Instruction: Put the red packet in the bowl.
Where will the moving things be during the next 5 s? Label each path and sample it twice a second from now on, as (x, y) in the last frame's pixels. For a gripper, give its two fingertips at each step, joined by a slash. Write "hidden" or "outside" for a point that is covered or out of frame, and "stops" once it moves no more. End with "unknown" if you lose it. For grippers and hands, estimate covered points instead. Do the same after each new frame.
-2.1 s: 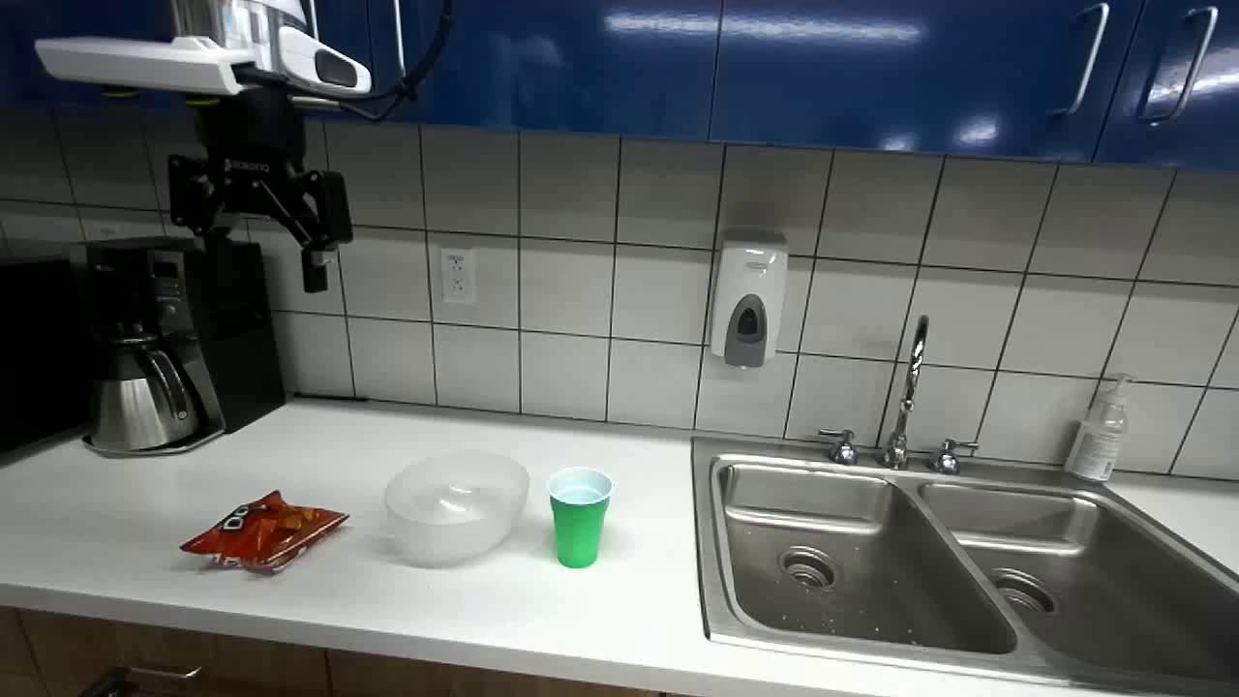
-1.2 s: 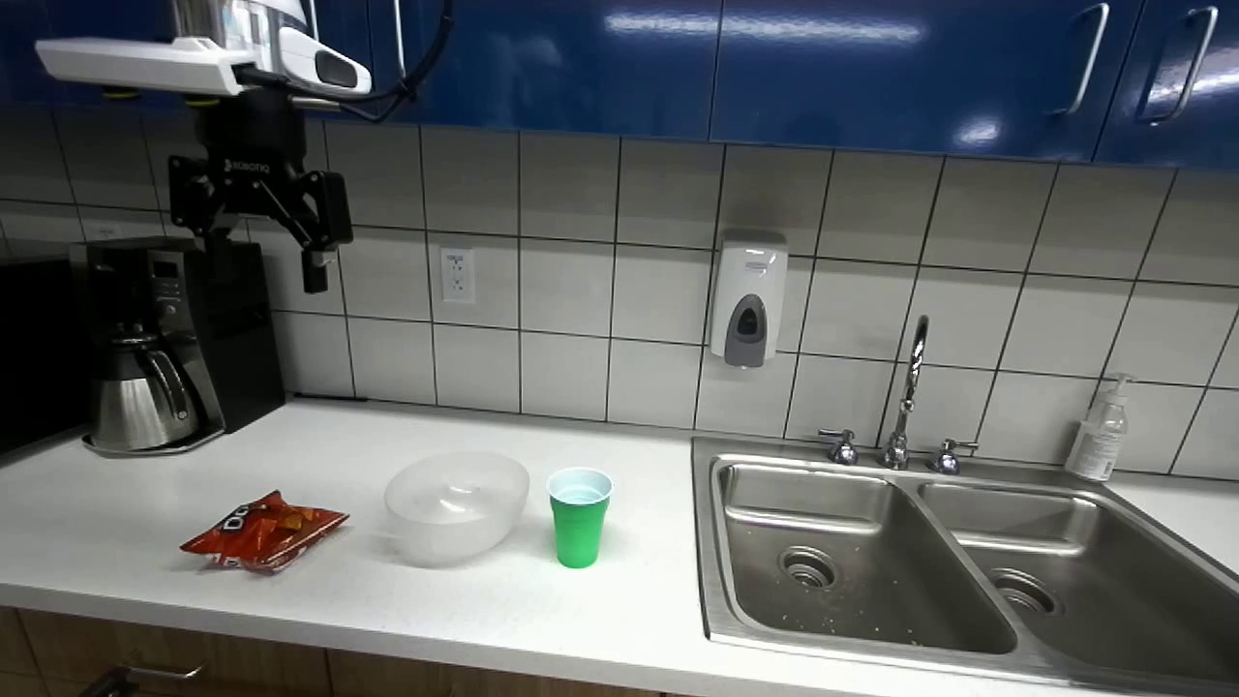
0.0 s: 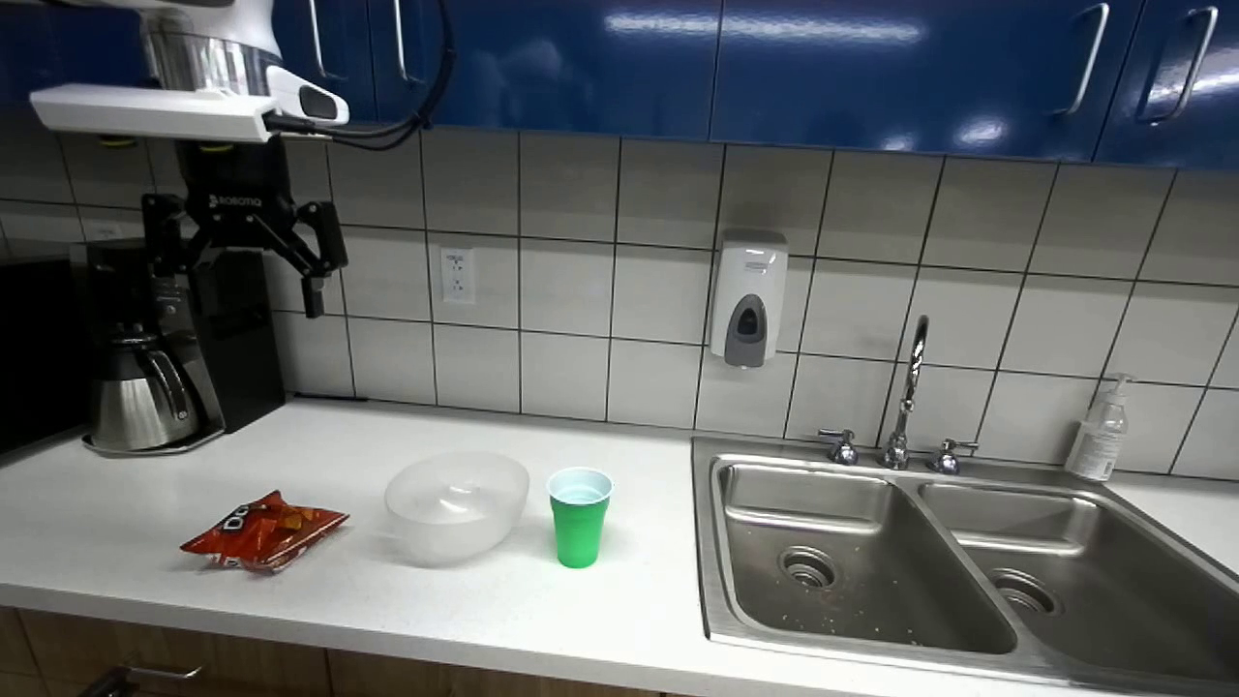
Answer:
gripper: (315, 314)/(214, 313) (347, 341)/(254, 358) (358, 364)/(278, 391) (335, 399)/(261, 430) (319, 416)/(254, 451) (324, 423)/(273, 462) (320, 442)/(273, 484) (298, 465)/(251, 508) (286, 480)/(238, 524) (287, 492)/(242, 533) (280, 514)/(262, 531)

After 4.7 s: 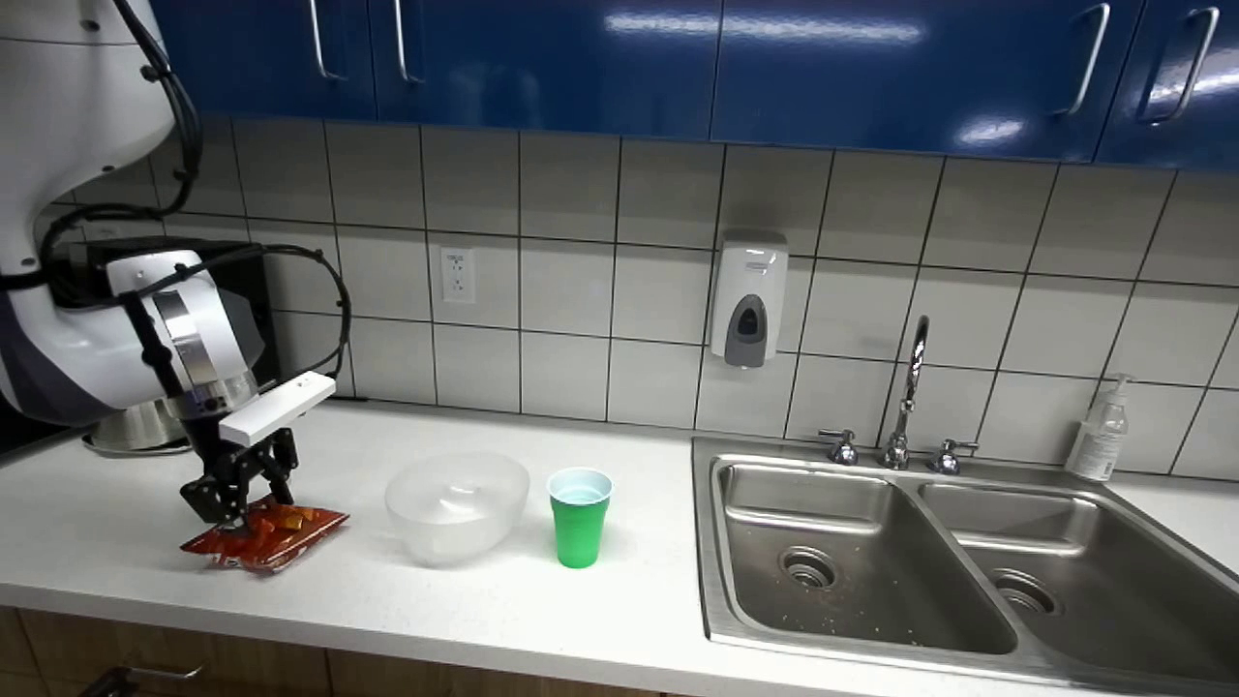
red chip packet: (263, 530) (265, 534) (264, 523) (272, 489) (306, 459) (369, 451) (421, 462) (437, 495) (448, 512) stops
gripper: (283, 504)/(250, 534) (276, 521)/(272, 525) (272, 520)/(272, 520) (280, 475)/(280, 475) (305, 446)/(304, 446) (375, 437)/(375, 438) (428, 448)/(427, 448) (443, 485)/(442, 486) (447, 500)/(433, 511) (458, 485)/(413, 519) (457, 457)/(402, 496)

